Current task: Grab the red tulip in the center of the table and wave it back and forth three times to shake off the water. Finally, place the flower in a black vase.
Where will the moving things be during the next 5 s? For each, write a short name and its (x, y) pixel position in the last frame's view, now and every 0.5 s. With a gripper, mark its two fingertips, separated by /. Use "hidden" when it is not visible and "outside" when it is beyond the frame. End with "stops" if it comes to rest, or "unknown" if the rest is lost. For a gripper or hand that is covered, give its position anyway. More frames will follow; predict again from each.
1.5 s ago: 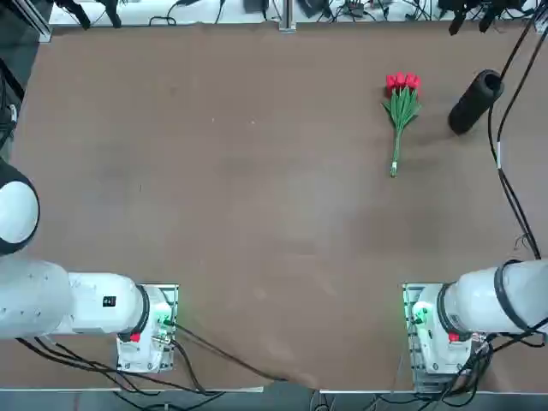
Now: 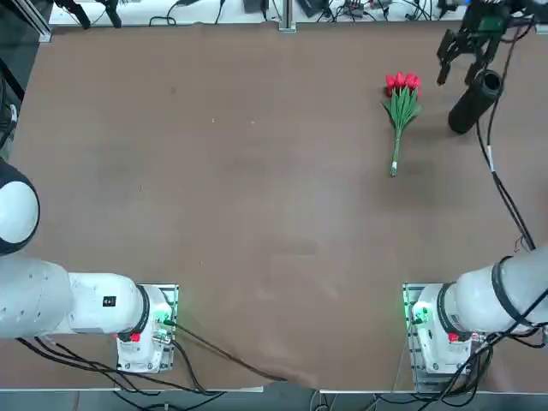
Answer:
red tulip bunch: (401, 116) (401, 116) (401, 116) (401, 116) (401, 116) (401, 116) (424, 78) (447, 40) hidden hidden hidden
right gripper: (440, 83)/(468, 83) (422, 102)/(446, 105) (404, 121)/(425, 127) (395, 131)/(412, 137) (397, 132)/(408, 135) (398, 132)/(405, 134) (417, 95)/(424, 98) (436, 59)/(444, 62) outside outside outside

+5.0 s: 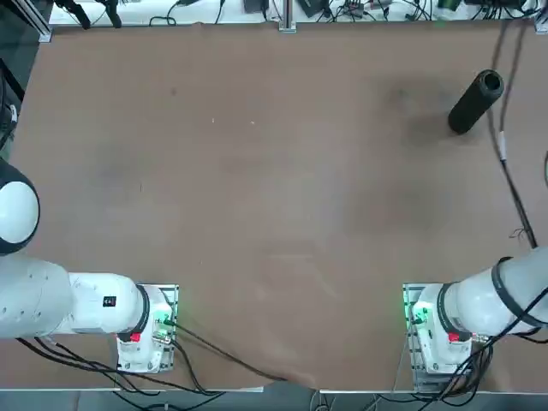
red tulip bunch: hidden hidden hidden hidden hidden hidden (478, 3) (507, 3) (456, 4) (440, 6) (481, 7)

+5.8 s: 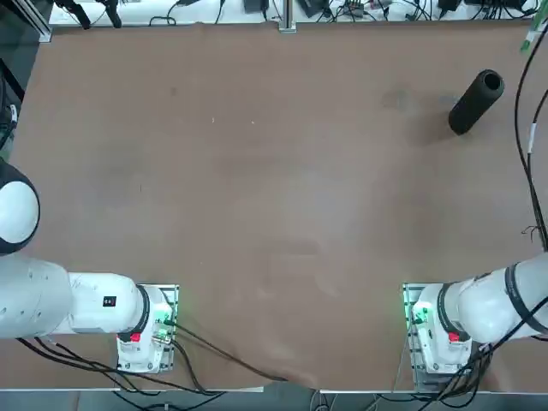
red tulip bunch: (542, 9) (540, 14) (537, 21) (532, 29) (526, 37) (517, 49) (511, 59) (506, 67) stops
right gripper: outside outside outside outside (521, 39)/(528, 43) (512, 48)/(520, 53) (506, 52)/(518, 57) (497, 48)/(521, 59) (482, 43)/(512, 57) (465, 45)/(495, 56) (477, 34)/(507, 41)

